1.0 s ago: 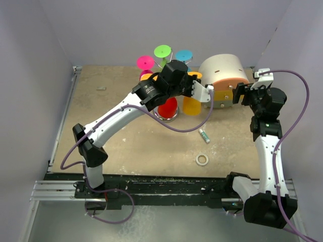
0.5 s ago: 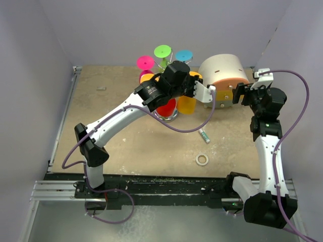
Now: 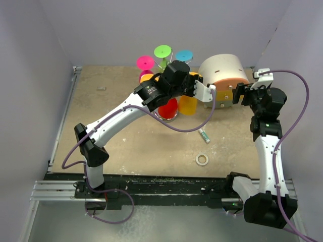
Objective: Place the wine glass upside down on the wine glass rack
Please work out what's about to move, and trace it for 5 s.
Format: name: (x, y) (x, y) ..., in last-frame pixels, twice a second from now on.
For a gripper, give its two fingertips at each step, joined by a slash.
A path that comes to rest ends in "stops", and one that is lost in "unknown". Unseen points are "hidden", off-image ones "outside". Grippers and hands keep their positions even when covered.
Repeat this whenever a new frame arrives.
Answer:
robot's left gripper: (193, 77)/(193, 81) (193, 76)/(193, 81) (194, 80)/(193, 85) (194, 76)/(193, 92) (174, 57)/(181, 81) (114, 50)/(134, 64) (84, 85)/(106, 86) (80, 89)/(102, 90) (78, 93)/(101, 96) (74, 97)/(98, 101) (77, 96)/(100, 99)
robot's right gripper: (234, 89)/(251, 86) (234, 89)/(251, 87) (233, 89)/(251, 87) (233, 89)/(251, 87) (234, 89)/(252, 87) (235, 89)/(255, 87) (243, 83)/(264, 84) (249, 78)/(272, 78) (240, 95)/(263, 91) (241, 101)/(265, 96) (241, 100)/(265, 96)

